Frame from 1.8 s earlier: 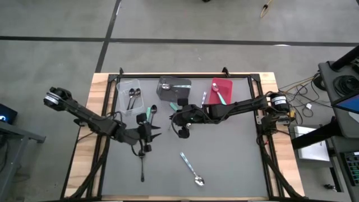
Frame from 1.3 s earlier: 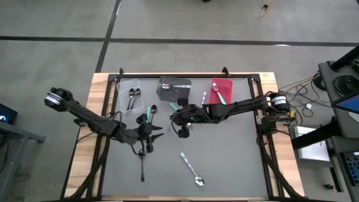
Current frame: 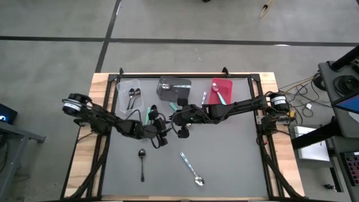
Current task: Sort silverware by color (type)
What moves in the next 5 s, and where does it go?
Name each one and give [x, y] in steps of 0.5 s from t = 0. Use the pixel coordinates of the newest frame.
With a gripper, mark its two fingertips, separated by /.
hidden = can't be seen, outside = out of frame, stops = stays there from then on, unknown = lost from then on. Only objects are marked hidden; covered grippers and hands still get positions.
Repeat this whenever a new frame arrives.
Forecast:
silver spoon with blue patterned handle: [173, 121] [172, 119] [169, 113] [167, 109] [167, 108] [169, 107] [171, 107] hidden hidden hidden hidden
robot's left gripper: [171, 122]/[173, 127] [171, 120]/[171, 121] [169, 114]/[169, 114] [165, 107]/[166, 108] [165, 108]/[166, 109] [166, 109]/[167, 109] [166, 108]/[168, 111] [159, 107]/[164, 113] [164, 116]/[166, 124] [170, 115]/[172, 122] [170, 114]/[171, 115]
robot's right gripper: [169, 118]/[169, 118] [168, 118]/[168, 116] [168, 111]/[170, 104] [169, 110]/[173, 104] [162, 108]/[165, 104] [162, 106]/[162, 105] [166, 105]/[166, 105] [172, 109]/[172, 109] [177, 117]/[177, 117] stops

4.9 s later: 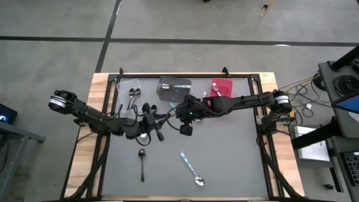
silver spoon with blue patterned handle: hidden [175, 108] [173, 107] [173, 106] [174, 105] [177, 93] [180, 85] [185, 87] [188, 90] [187, 90] [184, 88]
robot's left gripper: [171, 115]/[171, 115] [166, 109]/[166, 109] [162, 104]/[162, 104] [161, 103]/[161, 103] [160, 102]/[161, 103] [152, 98]/[156, 102] [149, 100]/[154, 104] [150, 100]/[154, 105] [150, 100]/[154, 105] [150, 101]/[154, 105] [153, 106]/[157, 110]
robot's right gripper: [177, 117]/[177, 117] [175, 112]/[176, 107] [176, 109]/[177, 103] [176, 106]/[176, 104] [176, 105]/[176, 105] [177, 93]/[177, 93] [177, 84]/[177, 83] [187, 89]/[187, 89] [188, 90]/[188, 90] [188, 90]/[188, 90] [185, 89]/[185, 89]

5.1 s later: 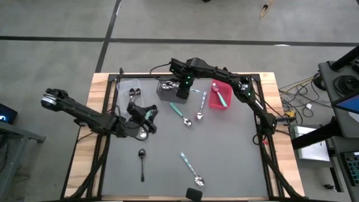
silver spoon with blue patterned handle: [183, 88] [182, 89] [177, 94] [168, 103] hidden hidden hidden hidden hidden hidden [180, 89]
robot's left gripper: [154, 107]/[158, 111] [155, 108]/[159, 112] [155, 109]/[159, 113] [152, 105]/[156, 109] [152, 104]/[156, 108] [155, 105]/[155, 106] [156, 106]/[156, 106] [157, 107]/[157, 107] [149, 102]/[152, 105] stops
robot's right gripper: [183, 89]/[183, 88] [182, 90]/[182, 89] [178, 95]/[178, 95] [175, 102]/[175, 102] [173, 109]/[173, 109] [172, 110]/[172, 109] [170, 112]/[171, 109] [170, 109]/[170, 109] [175, 98]/[175, 98] [178, 87]/[178, 86] [178, 89]/[178, 88]

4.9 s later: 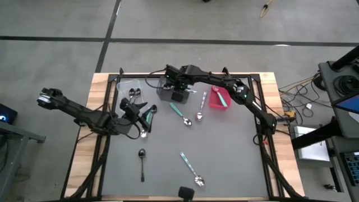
robot's left gripper: [148, 103]/[151, 107] [148, 103]/[152, 107] [148, 103]/[152, 107] [148, 103]/[152, 107] [150, 106]/[154, 110] [155, 116]/[157, 121] [157, 124]/[159, 128] [158, 129]/[160, 133] [158, 134]/[160, 137] [155, 149]/[157, 152] [155, 163]/[157, 166]
robot's right gripper: [178, 89]/[178, 88] [177, 88]/[177, 88] [177, 88]/[177, 88] [176, 89]/[177, 87] [174, 91]/[174, 88] [177, 105]/[178, 103] [181, 112]/[181, 110] [186, 115]/[186, 112] stops

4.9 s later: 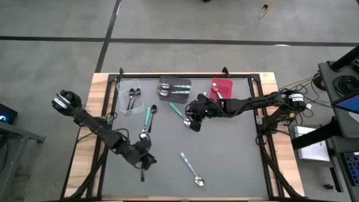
robot's left gripper: [154, 158]/[156, 161] [148, 167]/[151, 170] [143, 162]/[146, 166] [145, 153]/[147, 158] [148, 144]/[149, 150] [150, 141]/[151, 147] [142, 147]/[142, 152] [136, 161]/[138, 165] [135, 165]/[139, 168] [139, 164]/[143, 167] [140, 164]/[144, 166]
robot's right gripper: [185, 114]/[186, 112] [185, 114]/[186, 112] [192, 121]/[193, 120] [198, 130]/[199, 128] [195, 138]/[196, 137] [191, 149]/[191, 147] [194, 154]/[194, 152] [196, 148]/[196, 146] stops

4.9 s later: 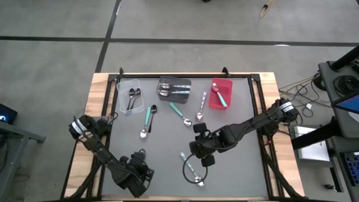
black spoon: [142, 164] [143, 165] [144, 165] [149, 169] [146, 163] [146, 155] [146, 148] [146, 148] [144, 152] stops
robot's left gripper: [140, 164]/[145, 166] [142, 164]/[143, 165] [145, 165]/[145, 165] [154, 169]/[154, 169] [151, 160]/[151, 160] [153, 152]/[153, 152] [152, 145]/[152, 145] [150, 144]/[150, 144] [149, 153]/[149, 153] stops
robot's right gripper: [194, 147]/[194, 144] [191, 145]/[191, 142] [191, 144]/[190, 142] [189, 144]/[189, 142] [176, 144]/[176, 142] [173, 139]/[172, 137] [171, 131]/[171, 129] [171, 131]/[170, 128] [169, 139]/[168, 137] [168, 145]/[167, 143] [168, 145]/[167, 143]

